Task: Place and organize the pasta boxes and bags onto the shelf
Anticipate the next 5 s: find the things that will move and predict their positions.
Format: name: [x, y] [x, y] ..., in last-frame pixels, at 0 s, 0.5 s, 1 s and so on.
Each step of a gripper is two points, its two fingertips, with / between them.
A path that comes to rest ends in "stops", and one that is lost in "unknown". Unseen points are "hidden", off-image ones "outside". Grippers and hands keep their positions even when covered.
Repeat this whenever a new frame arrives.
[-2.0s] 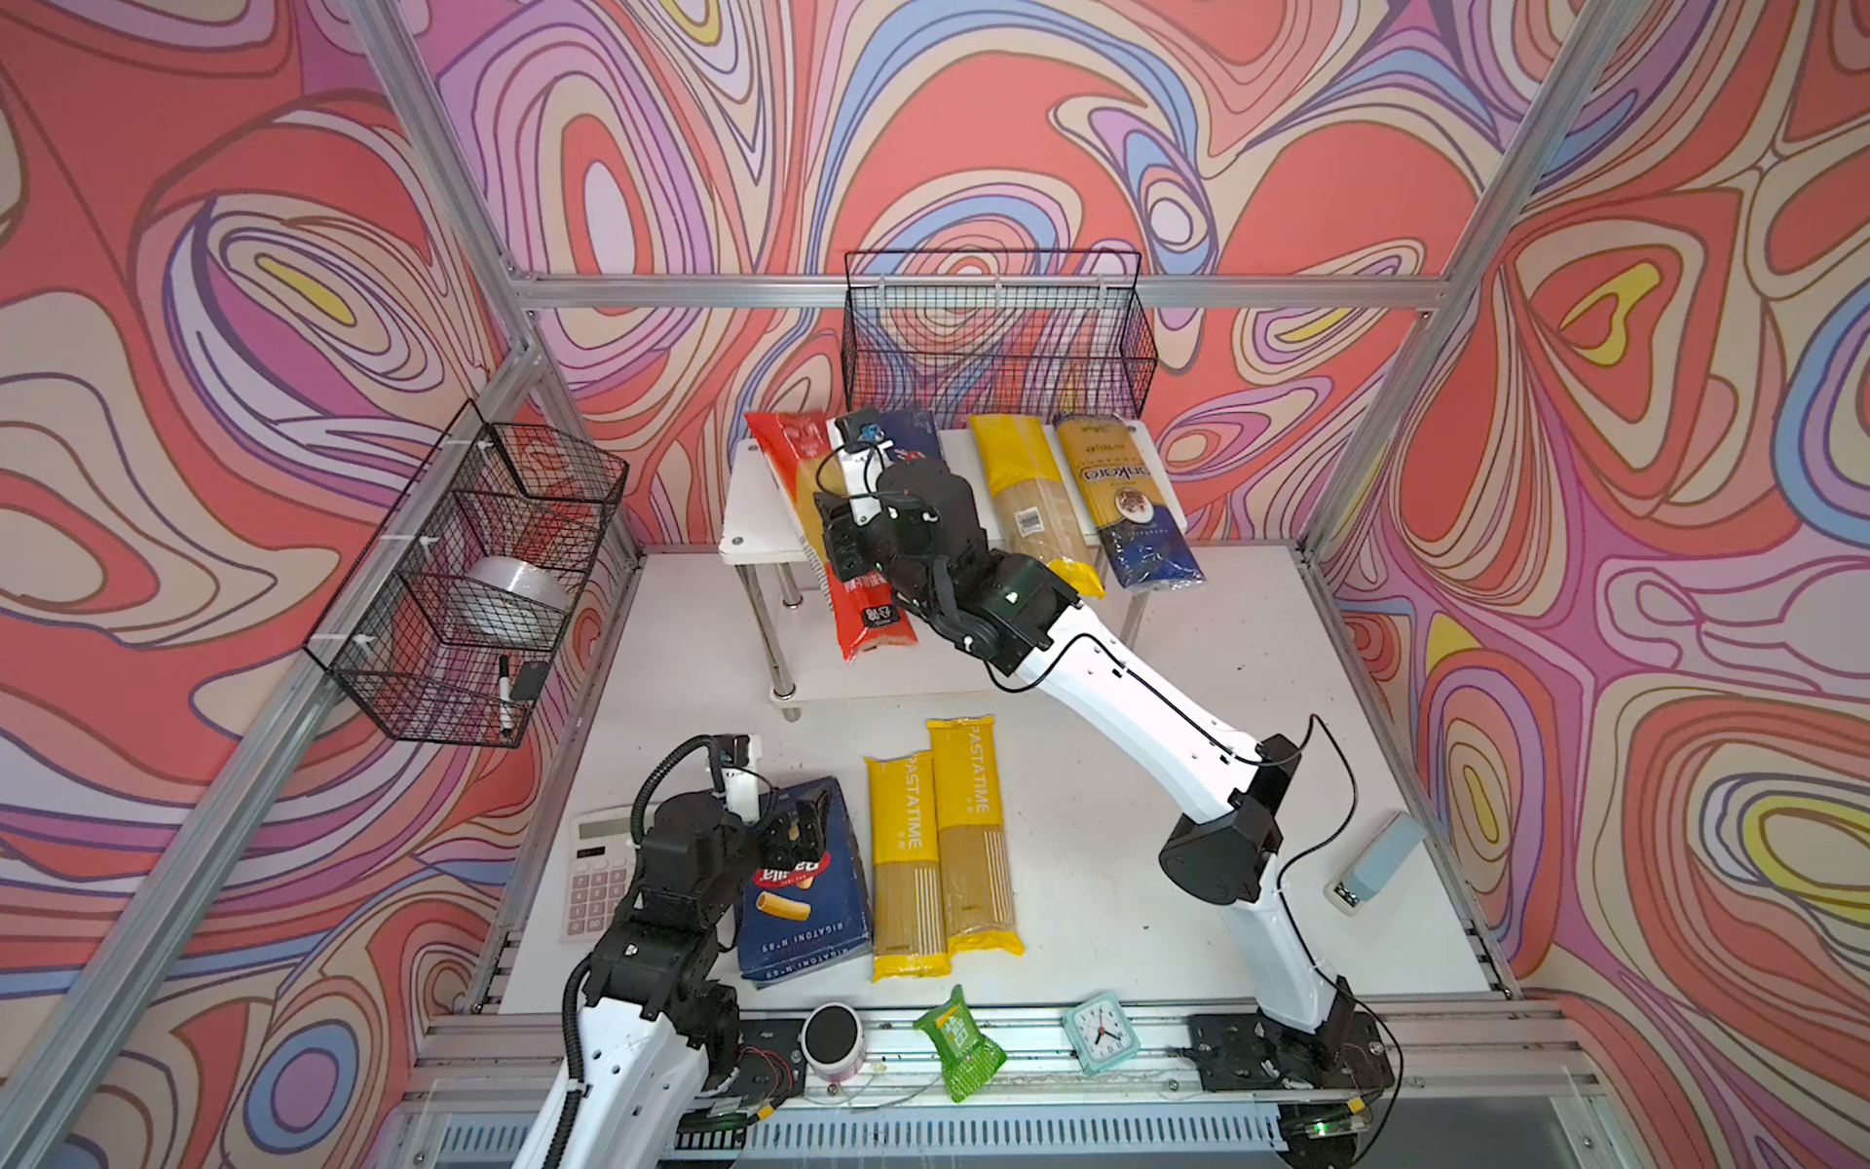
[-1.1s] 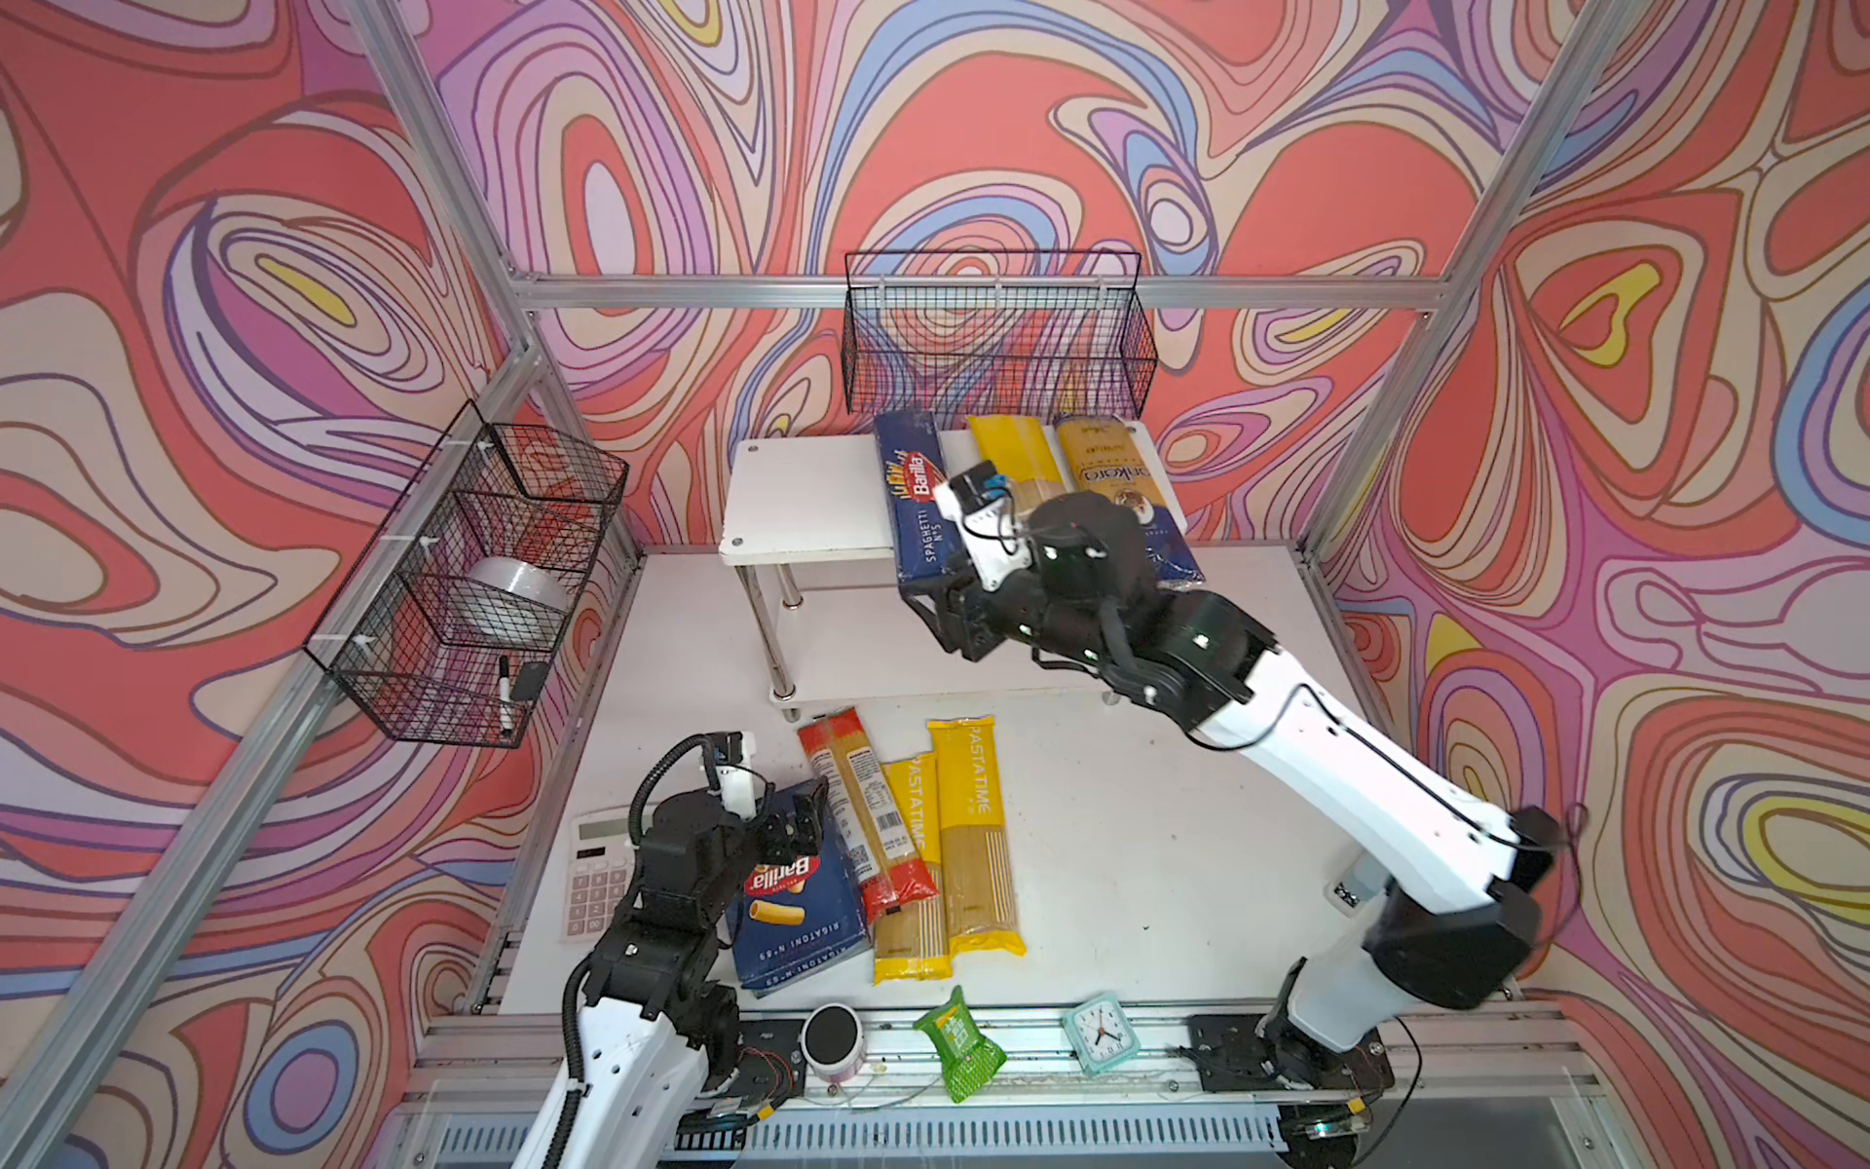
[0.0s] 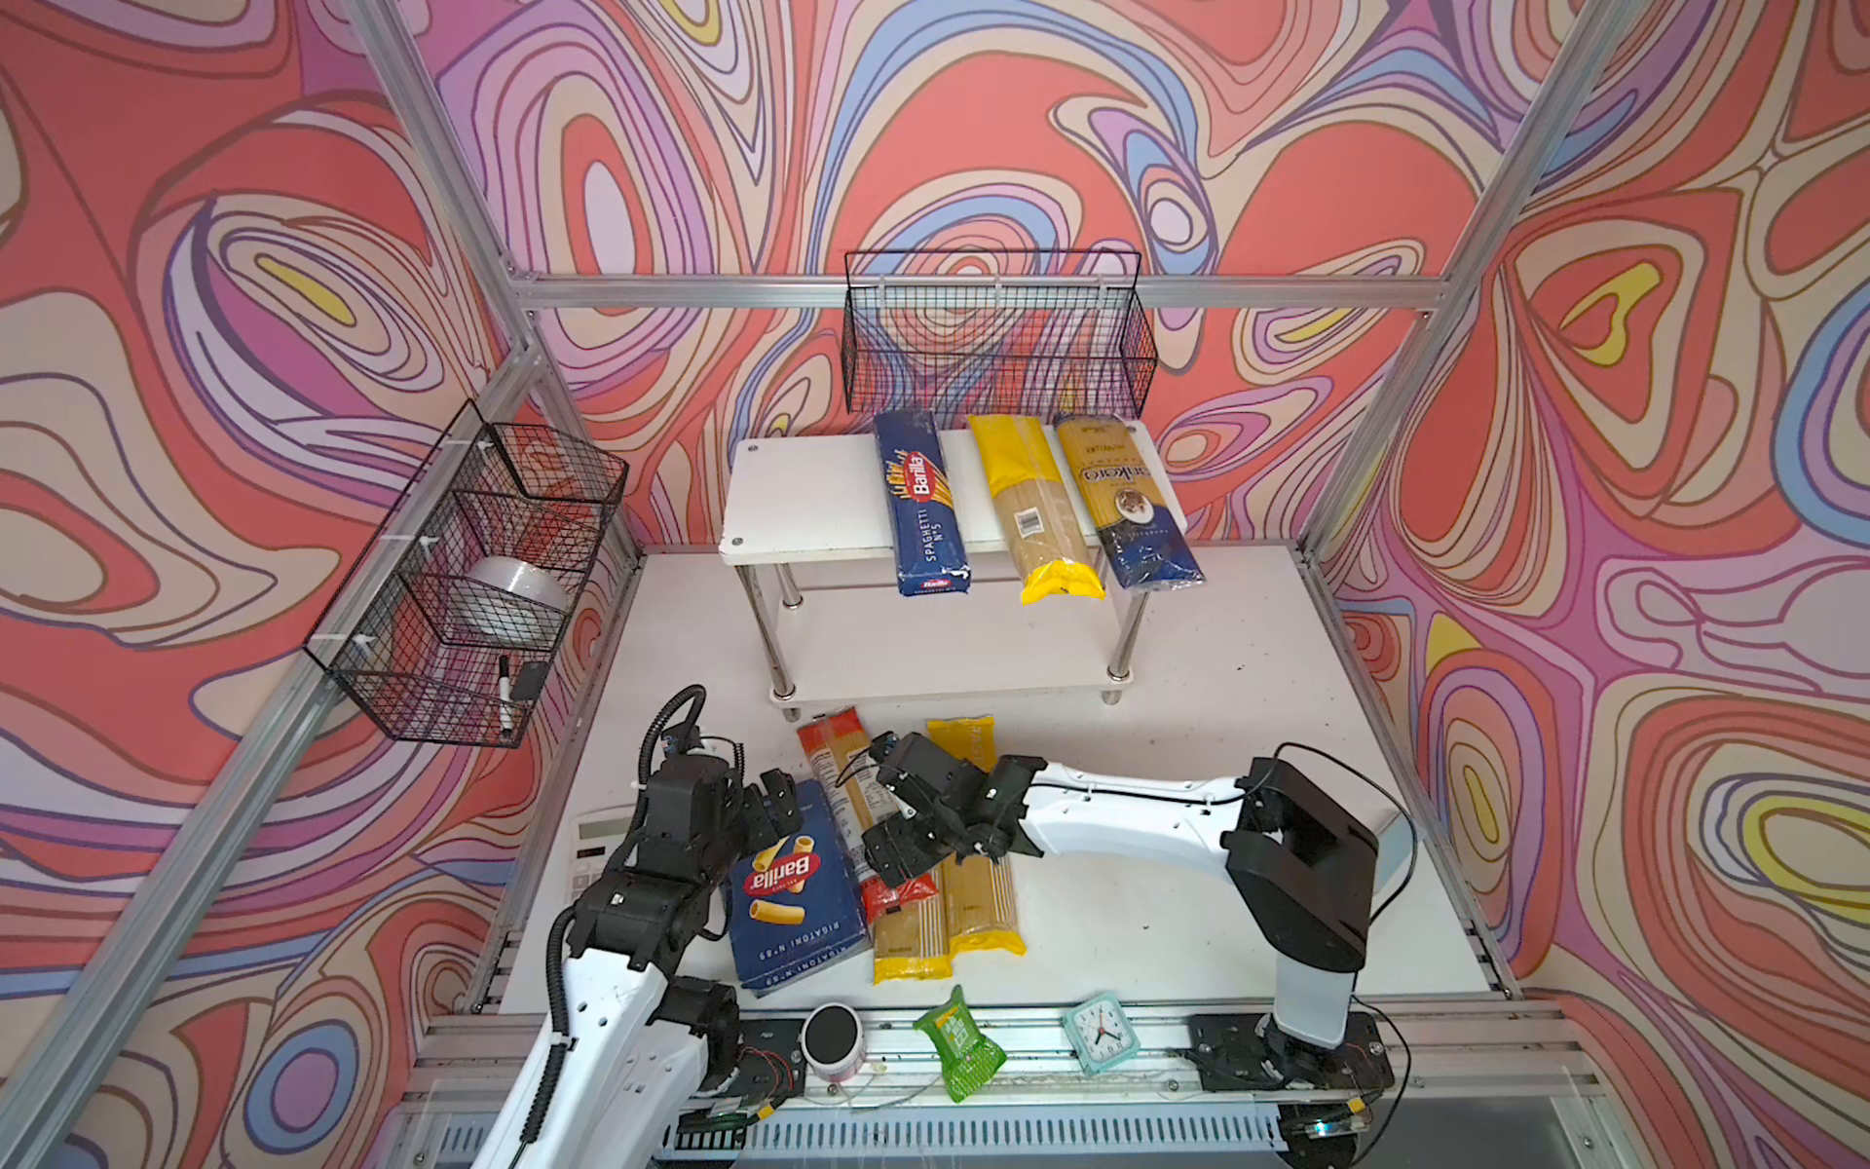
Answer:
red spaghetti bag: [865, 810] [865, 810] [865, 810] [865, 810] [856, 810] [862, 816] [868, 811] [862, 784] [845, 733] [826, 675] [821, 630]
robot's left gripper: [716, 812]/[790, 780] [723, 839]/[794, 806] [724, 837]/[794, 804] [724, 833]/[794, 800] [726, 831]/[795, 799] [733, 828]/[800, 797] [740, 821]/[807, 794] [736, 792]/[806, 769] [734, 783]/[805, 762] [746, 752]/[816, 734] [750, 731]/[821, 716]
robot's right gripper: [869, 861]/[924, 823] [854, 869]/[910, 829] [848, 866]/[906, 826] [855, 859]/[898, 829] [859, 851]/[884, 835] [864, 850]/[882, 839] [885, 846]/[899, 837] [879, 809]/[893, 800] [886, 781]/[900, 770] [875, 717]/[889, 705] [863, 687]/[878, 675]

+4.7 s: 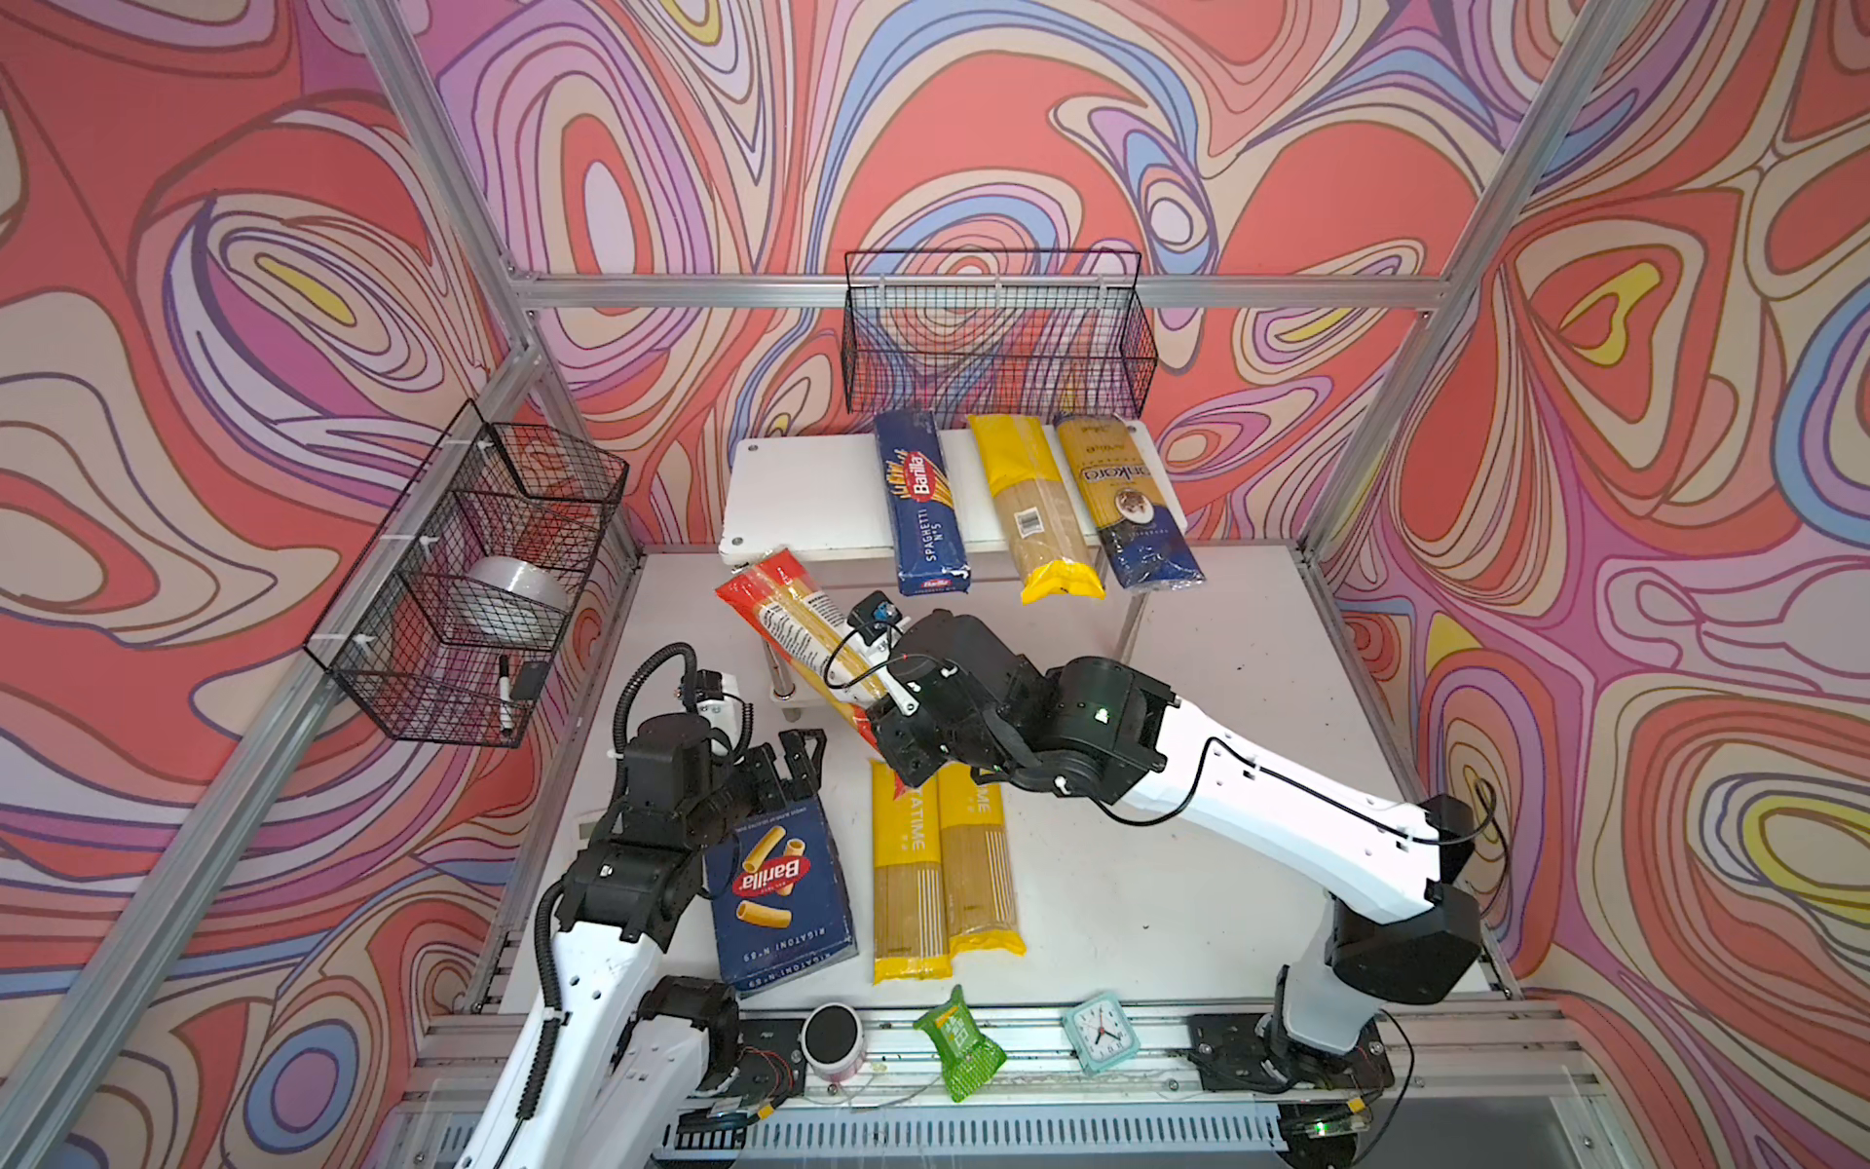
red spaghetti bag: [818, 652] [824, 615] [824, 582] [817, 552] [811, 523] [798, 509] [786, 535] stops
robot's left gripper: [752, 752]/[822, 735] [748, 725]/[821, 712] [767, 708]/[839, 702] [783, 704]/[851, 699] [779, 703]/[847, 697] [784, 709]/[849, 700] [803, 680]/[862, 668] [818, 653]/[870, 639] [810, 654]/[866, 641] [790, 667]/[849, 653] [771, 685]/[833, 669]
robot's right gripper: [872, 710]/[886, 698] [855, 673]/[870, 662] [861, 627]/[876, 618] [846, 583]/[862, 577] [836, 565]/[852, 559] [822, 556]/[837, 551] [808, 543]/[830, 537] [806, 537]/[835, 530] [871, 520]/[906, 514] [830, 602]/[889, 567] [802, 608]/[873, 559]

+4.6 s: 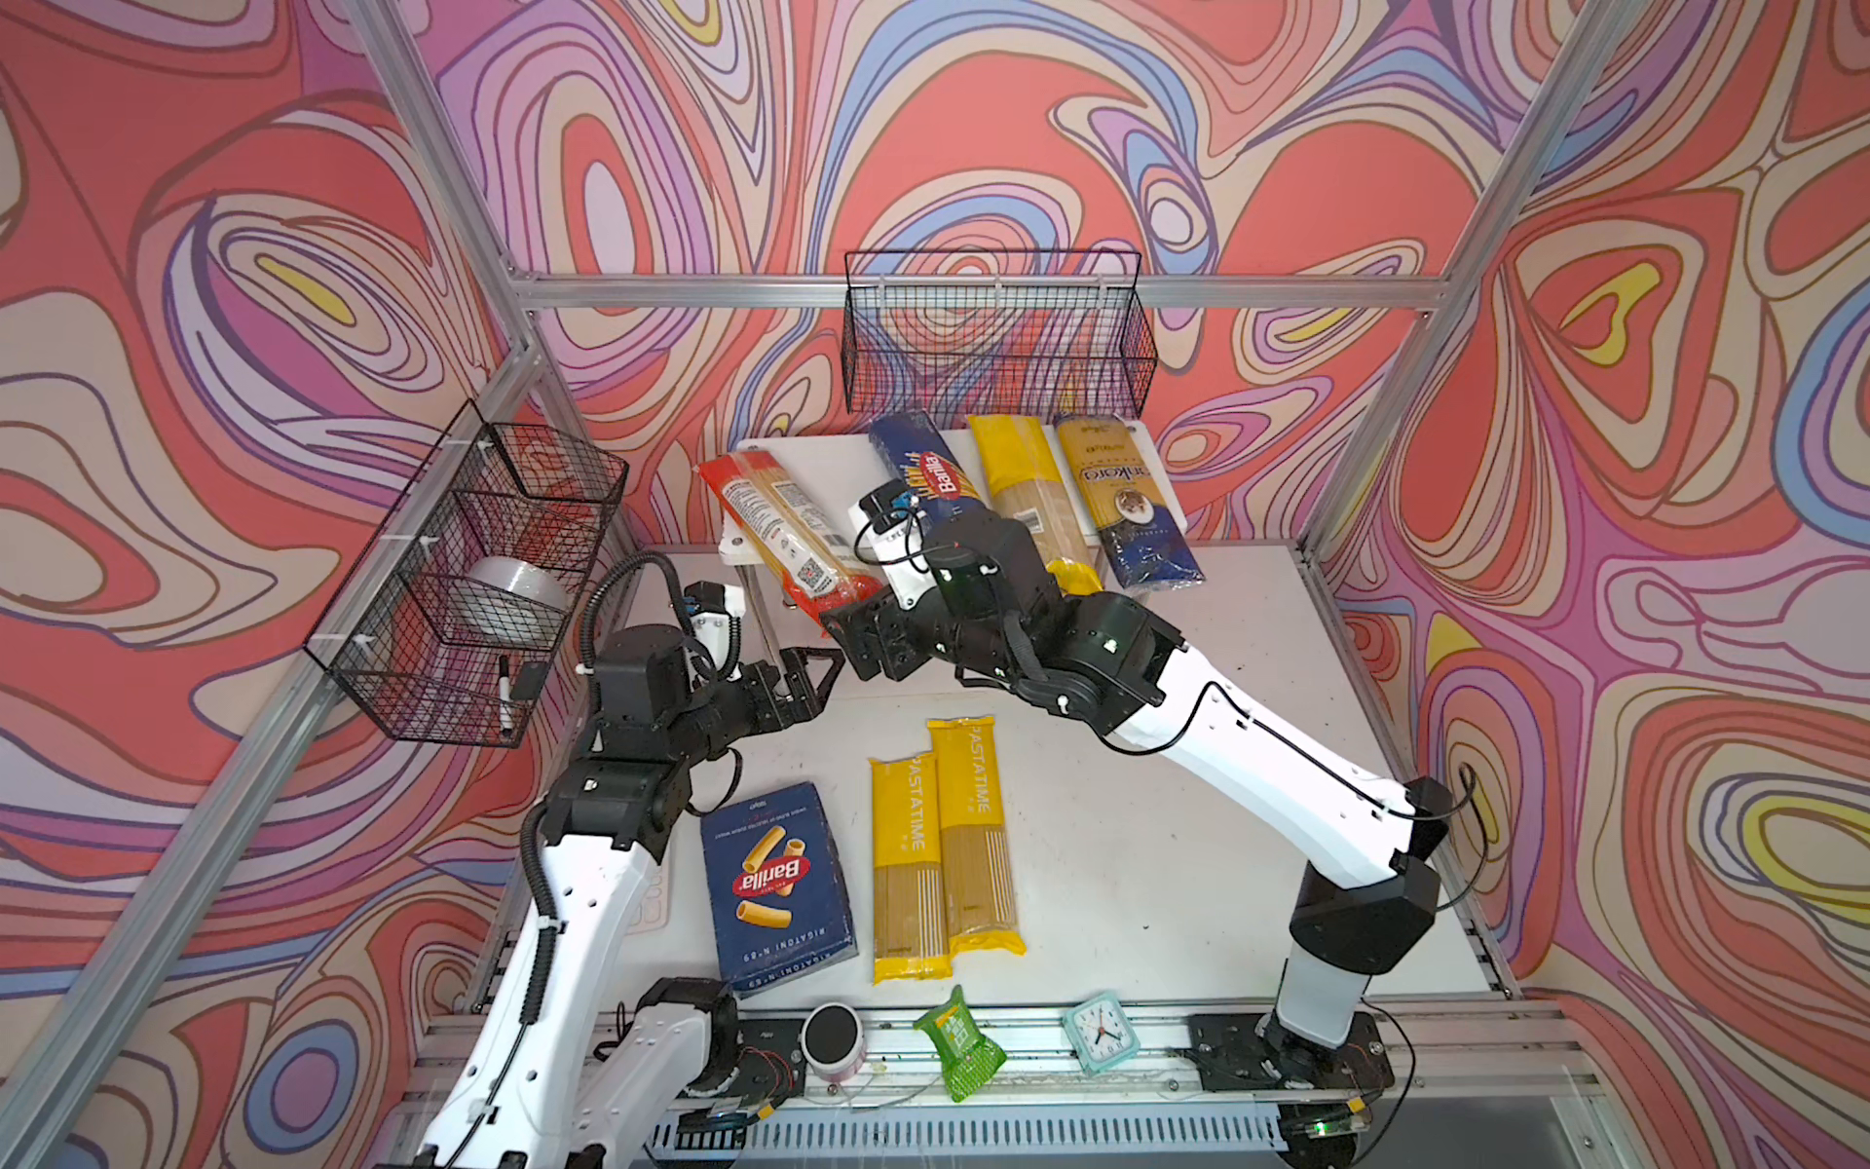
robot's left gripper: [781, 671]/[841, 657] [771, 691]/[832, 674] [770, 695]/[831, 679] [770, 697]/[831, 681] [770, 698]/[831, 682] [770, 701]/[831, 685] [768, 704]/[830, 688] [759, 706]/[824, 691] [759, 727]/[822, 709] [754, 740]/[818, 720] [750, 755]/[815, 732]
robot's right gripper: [826, 616]/[890, 574] [798, 606]/[868, 557] [799, 593]/[861, 553] [821, 565]/[836, 557] [830, 552]/[843, 548] [835, 540]/[867, 530] [831, 524]/[884, 508] [881, 595]/[901, 582] [858, 626]/[866, 619] [807, 617]/[814, 611] [784, 630]/[795, 620]

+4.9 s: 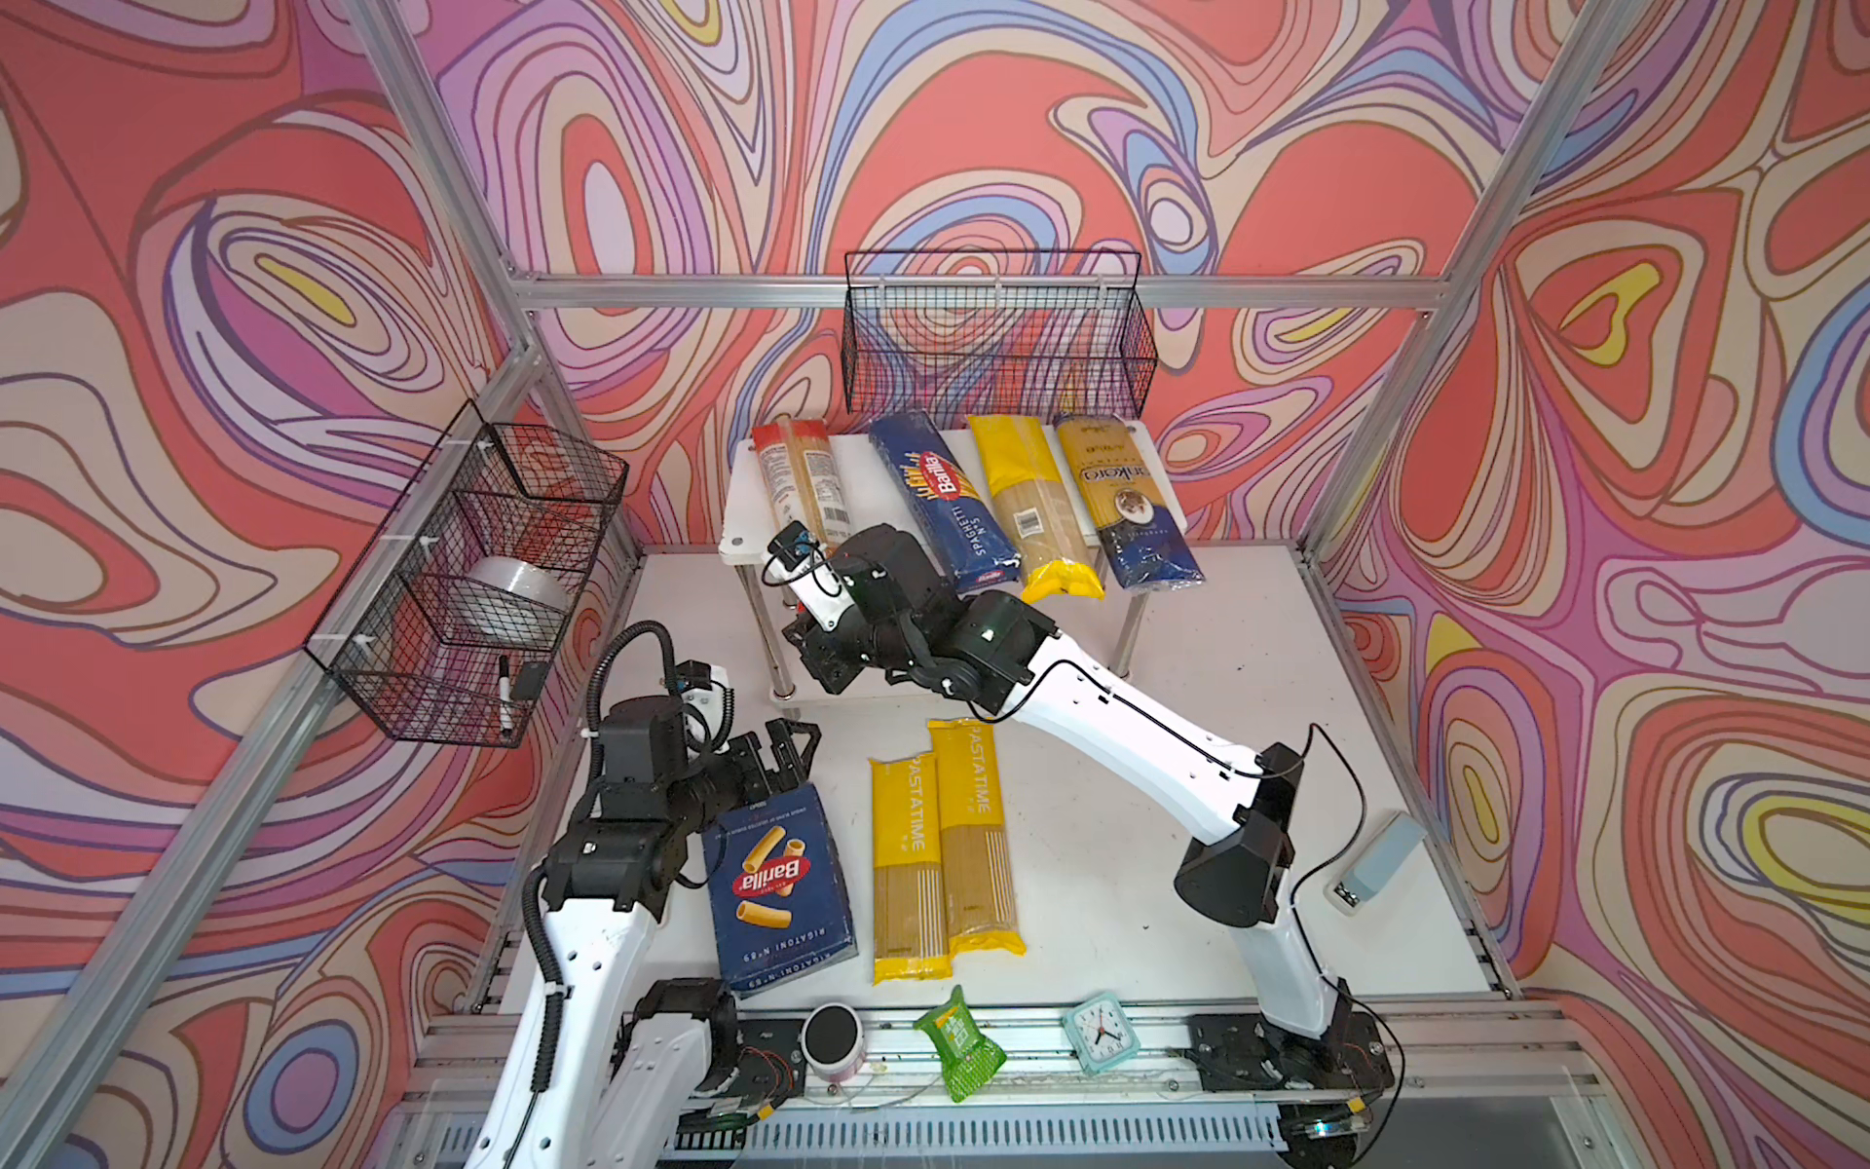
robot's left gripper: [752, 753]/[816, 731] [740, 771]/[806, 744] [700, 817]/[766, 772] [710, 876]/[773, 826] [738, 839]/[797, 797] [727, 784]/[793, 753] [756, 765]/[820, 753] stops
robot's right gripper: [788, 631]/[798, 621] [777, 647]/[795, 627] [876, 748]/[900, 721] [942, 830]/[978, 803] [965, 845]/[1007, 826] [962, 857]/[1015, 836] [948, 857]/[1005, 836] [956, 854]/[1017, 834] [992, 843]/[1053, 817] [986, 864]/[1042, 830] [973, 880]/[1027, 842]

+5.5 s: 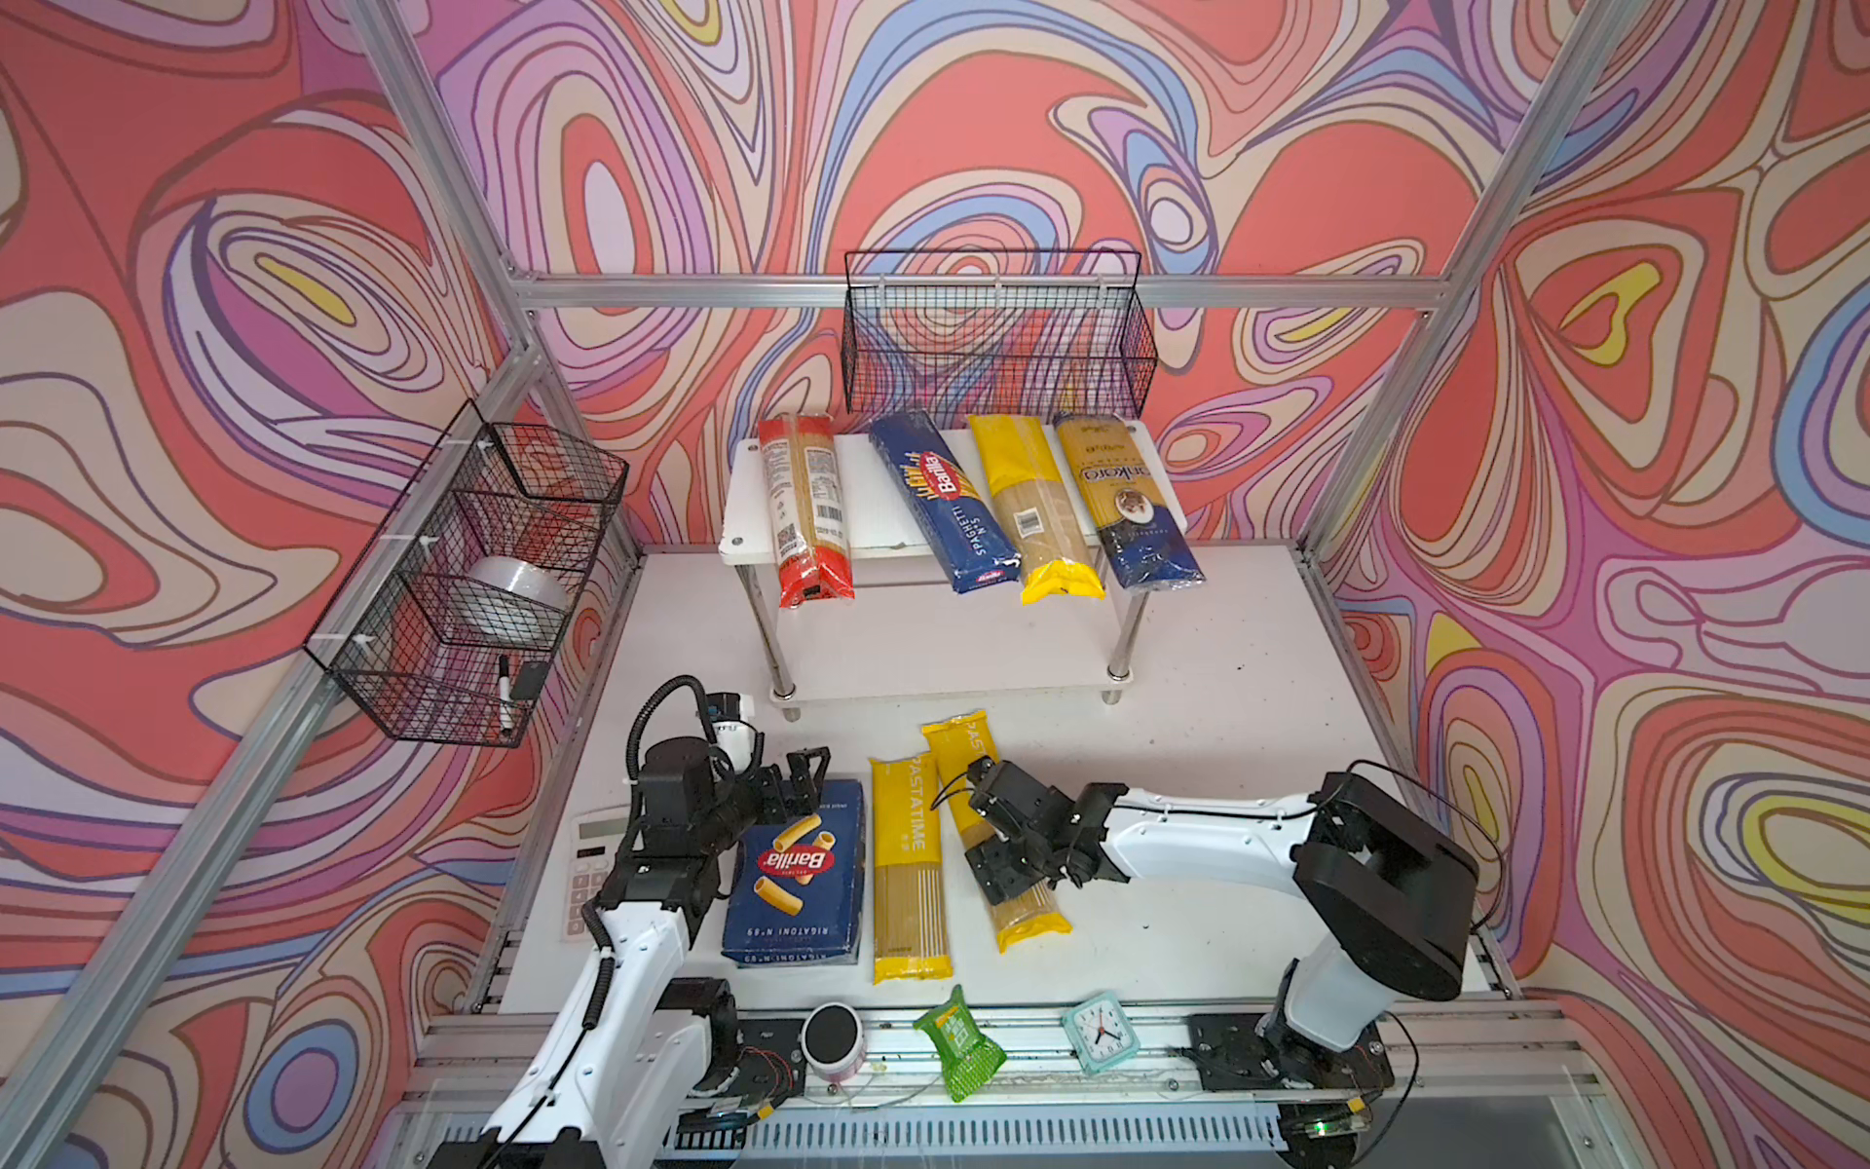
yellow spaghetti bag: [993, 830] [993, 824] [993, 819] [1010, 809] [1030, 795] [1048, 752] [1057, 705] [1058, 672] [1057, 653] [1056, 636] [1055, 629]
robot's right gripper: [978, 875]/[1025, 842] [990, 864]/[1018, 848] [1000, 850]/[1011, 844] [1019, 843]/[1030, 838] [1034, 829]/[1046, 825] [1047, 787]/[1059, 783] [1061, 738]/[1072, 736] [1057, 702]/[1069, 701] [1059, 671]/[1070, 670] [1059, 663]/[1070, 662] [1047, 643]/[1077, 643]

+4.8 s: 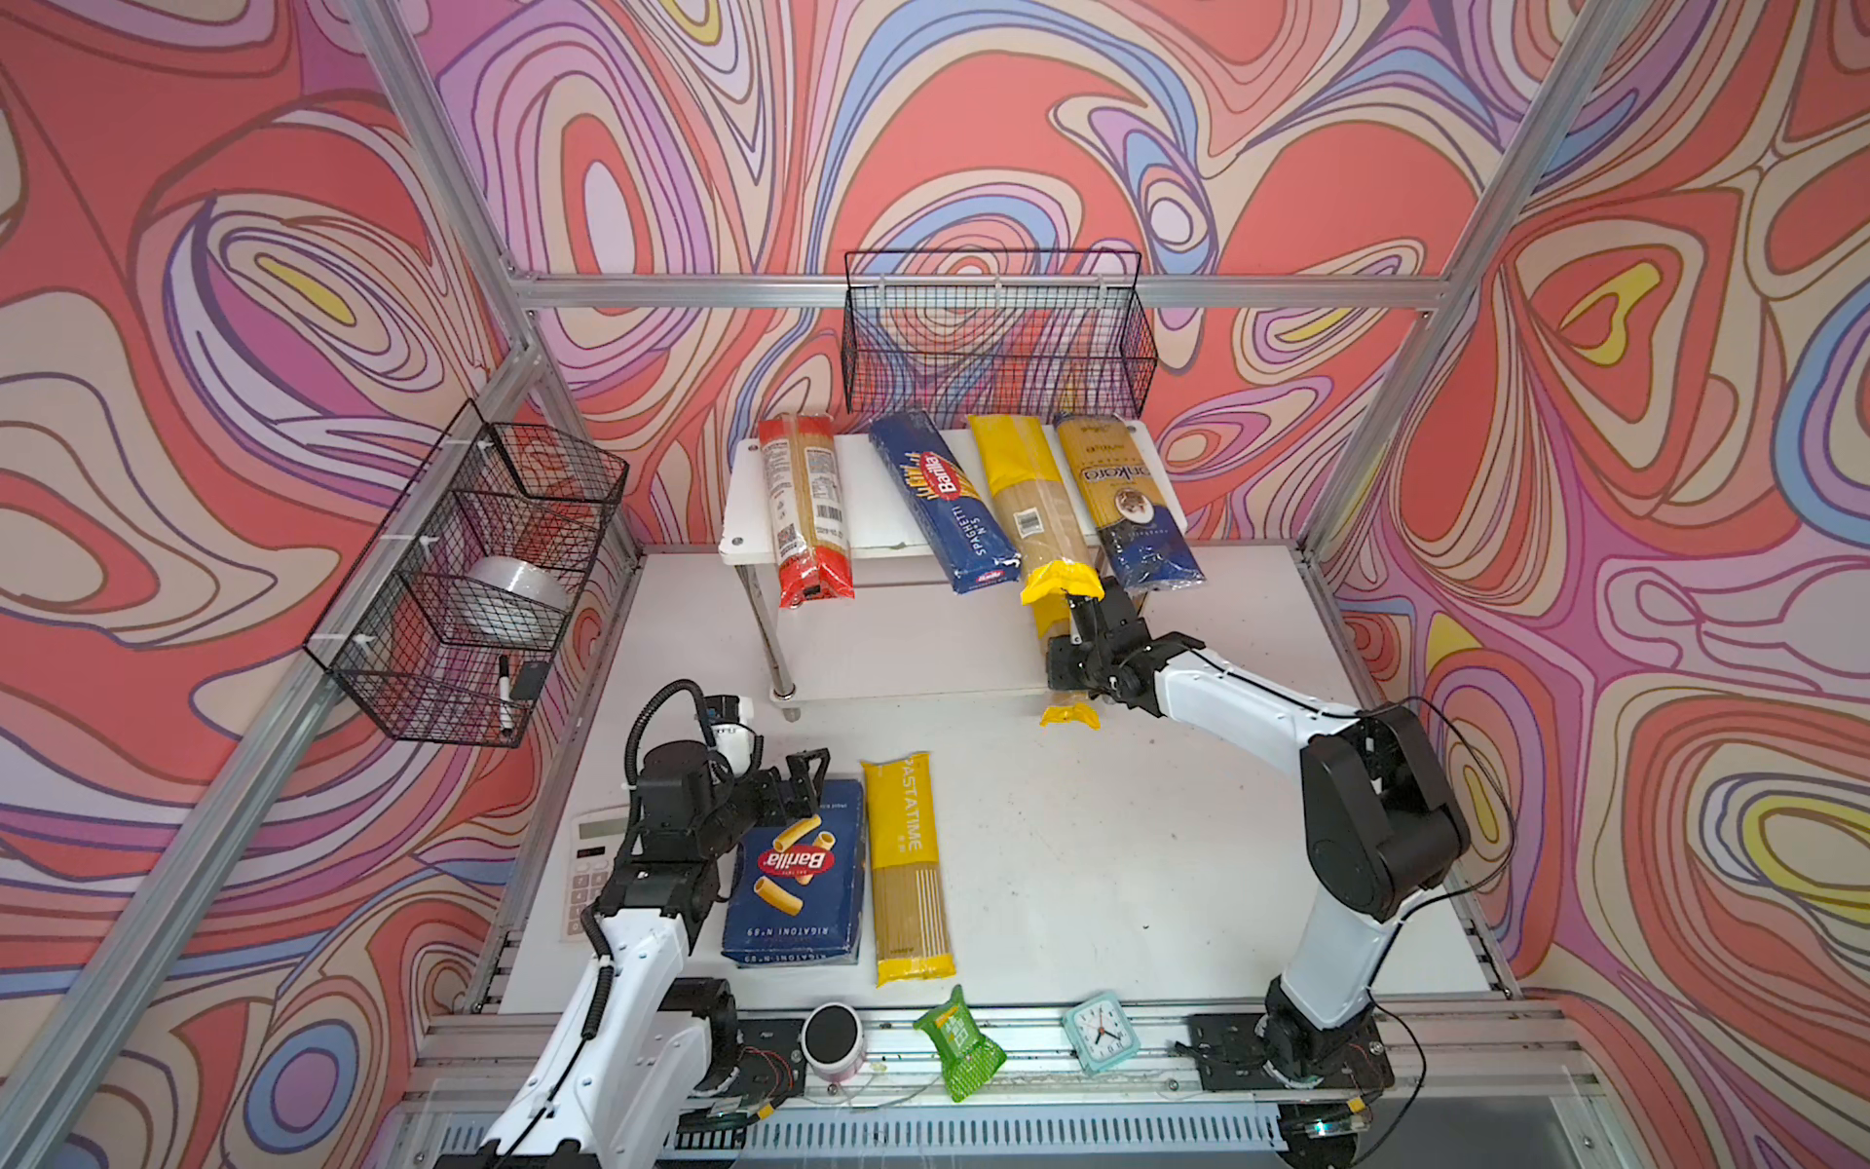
robot's left gripper: [761, 758]/[826, 755] [761, 758]/[826, 754] [761, 758]/[826, 755] [760, 759]/[824, 756] [759, 758]/[823, 755] [757, 759]/[822, 755] [757, 758]/[822, 754] [755, 760]/[820, 756] [743, 777]/[808, 762] [740, 802]/[805, 779] [741, 794]/[808, 777]
robot's right gripper: [1056, 657]/[1070, 657] [1041, 638]/[1076, 639] [1048, 664]/[1084, 665] [1044, 734]/[1075, 731] [1030, 743]/[1060, 740] [1024, 739]/[1054, 740] [1019, 715]/[1049, 717] [1034, 716]/[1065, 717] [1002, 781]/[1036, 772] [910, 854]/[961, 826] [903, 866]/[958, 833]

